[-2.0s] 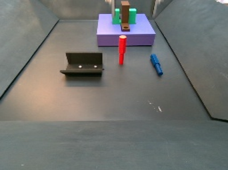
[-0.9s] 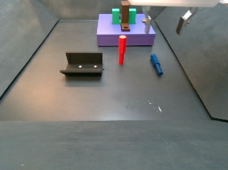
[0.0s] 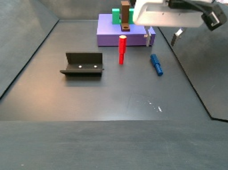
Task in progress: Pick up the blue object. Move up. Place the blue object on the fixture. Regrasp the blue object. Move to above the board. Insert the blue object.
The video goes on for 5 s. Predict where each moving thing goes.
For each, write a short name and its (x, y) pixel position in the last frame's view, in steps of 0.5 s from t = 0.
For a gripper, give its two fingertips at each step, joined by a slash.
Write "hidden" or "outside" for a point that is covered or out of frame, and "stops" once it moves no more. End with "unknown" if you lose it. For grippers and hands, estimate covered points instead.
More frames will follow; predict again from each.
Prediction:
blue stepped peg: (156, 65) (156, 65) (156, 65) (156, 65) (156, 65) (156, 65) (156, 65) (161, 66) (163, 66) (161, 64) (160, 61)
gripper: (147, 45)/(170, 46) (145, 51)/(168, 51) (146, 54)/(168, 54) (145, 57)/(167, 56) (145, 58)/(167, 57) (144, 58)/(166, 58) (145, 59)/(167, 58) (151, 59)/(161, 59) (152, 59)/(162, 59) (151, 58)/(161, 57) (149, 57)/(159, 56)

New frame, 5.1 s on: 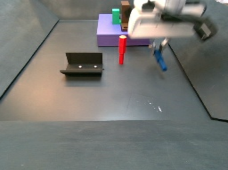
blue stepped peg: (160, 60) (165, 52) (160, 45) (149, 40) (138, 35) (126, 36) (117, 36) (108, 37) (99, 42) (90, 49) (88, 51)
gripper: (150, 52)/(161, 52) (154, 47)/(165, 46) (149, 38)/(161, 38) (137, 27)/(150, 27) (127, 23)/(141, 23) (116, 24)/(130, 23) (106, 24)/(120, 23) (99, 24)/(113, 24) (91, 29)/(104, 29) (83, 36)/(95, 36) (80, 38)/(92, 39)

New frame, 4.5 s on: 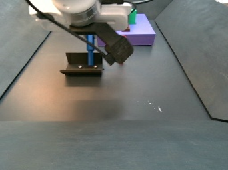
blue stepped peg: (90, 49) (88, 51) (86, 53) (84, 55) stops
gripper: (83, 36)/(95, 36) (80, 38)/(92, 39) (79, 43)/(90, 44) (78, 44)/(90, 45) (70, 42)/(95, 46) (62, 33)/(89, 37) (55, 30)/(82, 33) (54, 29)/(81, 31) (56, 29)/(84, 29) (59, 30)/(88, 30) (61, 36)/(90, 36)

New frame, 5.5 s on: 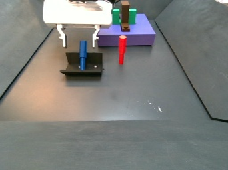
gripper: (66, 47)/(92, 48) (68, 51)/(94, 51) (76, 51)/(87, 51) (76, 50)/(88, 50) (77, 50)/(88, 50) (78, 50)/(90, 50) outside outside outside outside outside

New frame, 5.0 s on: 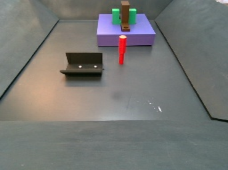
gripper: outside outside outside outside outside outside outside outside outside outside (119, 3)/(127, 3)

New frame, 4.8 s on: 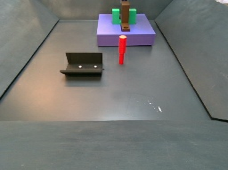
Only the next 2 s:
gripper: (119, 1)/(127, 1) (118, 6)/(126, 6) (117, 6)/(125, 6) (118, 7)/(126, 7) (118, 9)/(126, 9)

